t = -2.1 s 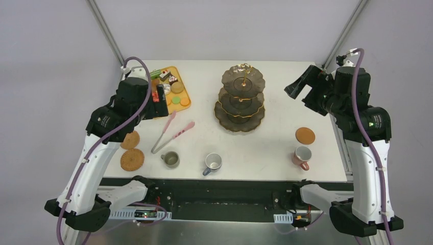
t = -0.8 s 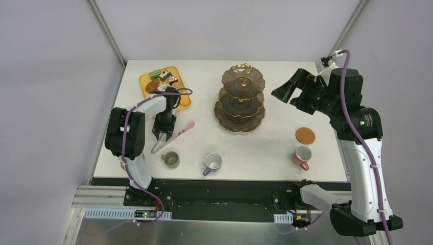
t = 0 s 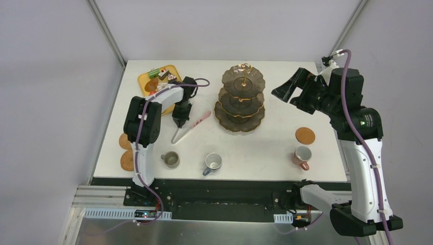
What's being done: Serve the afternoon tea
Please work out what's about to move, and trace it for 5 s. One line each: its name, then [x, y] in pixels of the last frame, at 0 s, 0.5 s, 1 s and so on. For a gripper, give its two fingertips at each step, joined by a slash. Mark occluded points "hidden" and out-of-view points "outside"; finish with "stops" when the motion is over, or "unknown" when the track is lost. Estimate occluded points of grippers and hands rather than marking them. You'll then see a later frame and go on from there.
pink-tipped tongs: [188, 124] [193, 120] [196, 118] [196, 118] [197, 119] [199, 120] [201, 121] [202, 121] [202, 120] [195, 113] [181, 101]
robot's left gripper: [180, 127]/[180, 127] [187, 124]/[188, 124] [182, 127]/[193, 125] [181, 128]/[197, 127] [185, 129]/[199, 130] [187, 130]/[198, 129] [191, 131]/[203, 129] [192, 128]/[200, 128] [192, 130]/[199, 130] [186, 123]/[192, 123] [174, 105]/[179, 104]
robot's right gripper: [274, 92]/[292, 98] [275, 91]/[292, 98] [273, 95]/[290, 102] [271, 96]/[287, 104] [269, 103]/[285, 111] [270, 107]/[285, 116] [268, 108]/[283, 117] [267, 108]/[283, 117] [266, 105]/[282, 114] [269, 101]/[285, 110] [263, 108]/[278, 116]

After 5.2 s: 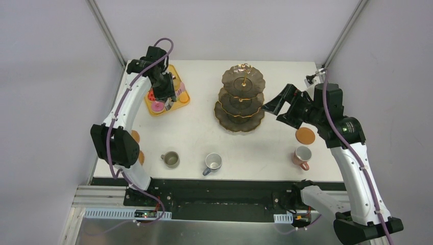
pink-tipped tongs: [173, 95] [166, 93] [165, 94] [165, 93] [165, 91] [166, 91] stops
robot's left gripper: [169, 102]/[174, 101] [163, 98]/[167, 95] [166, 101]/[168, 98] [168, 99]/[170, 96] [168, 99]/[169, 95] [169, 96]/[170, 92] [170, 95]/[171, 91] stops

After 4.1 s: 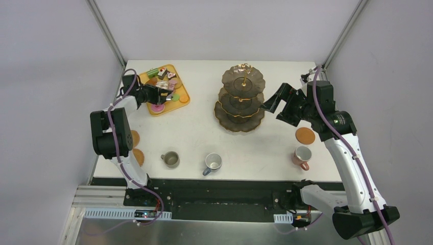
pink-tipped tongs: [168, 89] [168, 89] [168, 88] [169, 88] [170, 89] [170, 89] [170, 89] [170, 89] [170, 96] [170, 104] [167, 104]
robot's left gripper: [172, 95]/[172, 92] [172, 94]/[172, 91] [173, 94]/[173, 91] [172, 94]/[172, 91] [172, 95]/[172, 90] [174, 96]/[174, 91] [177, 97]/[177, 93] [177, 96]/[177, 92] [177, 100]/[177, 97] [171, 108]/[174, 106] [166, 114]/[169, 114]

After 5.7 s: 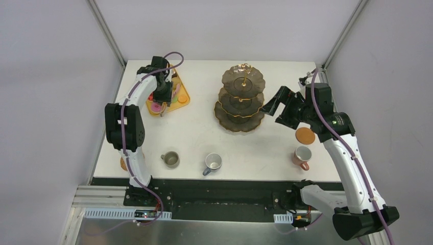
pink-tipped tongs: [168, 98] [169, 95] [170, 92] [170, 91] [163, 96] [176, 109] [202, 122] [213, 117] [219, 114] stops
round tan biscuit: [175, 83] [175, 83] [175, 82] [174, 81] [167, 80] [186, 90] [217, 104] [228, 101] [232, 100] stops
robot's left gripper: [164, 105]/[169, 106] [165, 103]/[170, 103] [166, 100]/[171, 100] [167, 100]/[171, 100] [158, 100]/[162, 100] [172, 123]/[176, 124] [195, 131]/[198, 133] [205, 125]/[209, 126] [212, 120]/[216, 122] [212, 120]/[216, 121] [214, 123]/[218, 125]

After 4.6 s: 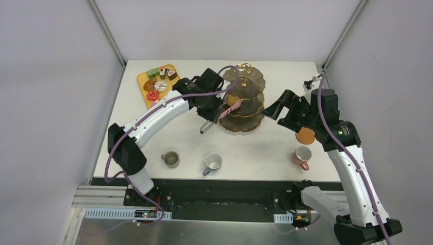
pink-tipped tongs: [220, 113] [222, 116] [223, 116] [221, 115] [190, 107] [162, 103] [150, 105] [152, 107] [155, 108] stops
robot's left gripper: [212, 120]/[216, 122] [214, 123]/[218, 125] [214, 123]/[220, 125] [212, 122]/[219, 124] [194, 119]/[199, 120] [152, 110]/[159, 109] [145, 115]/[152, 113] [148, 116]/[154, 115] [152, 116]/[158, 115] stops

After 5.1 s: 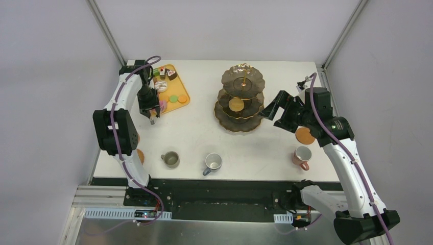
pink-tipped tongs: [156, 110] [156, 109] [162, 105] [191, 95] [208, 91] [216, 93] [223, 92] [224, 91] [221, 91] [216, 92] [211, 93]
round pink cake: [158, 106] [158, 105] [166, 99] [200, 84] [223, 79] [232, 83] [240, 83] stops
robot's left gripper: [153, 118]/[159, 117] [154, 118]/[158, 117] [154, 113]/[159, 112] [185, 97]/[189, 99] [201, 96]/[205, 99] [209, 100]/[212, 102] [217, 98]/[220, 100] [216, 97]/[221, 100] [213, 95]/[219, 99] [206, 95]/[211, 99] [200, 96]/[206, 100]

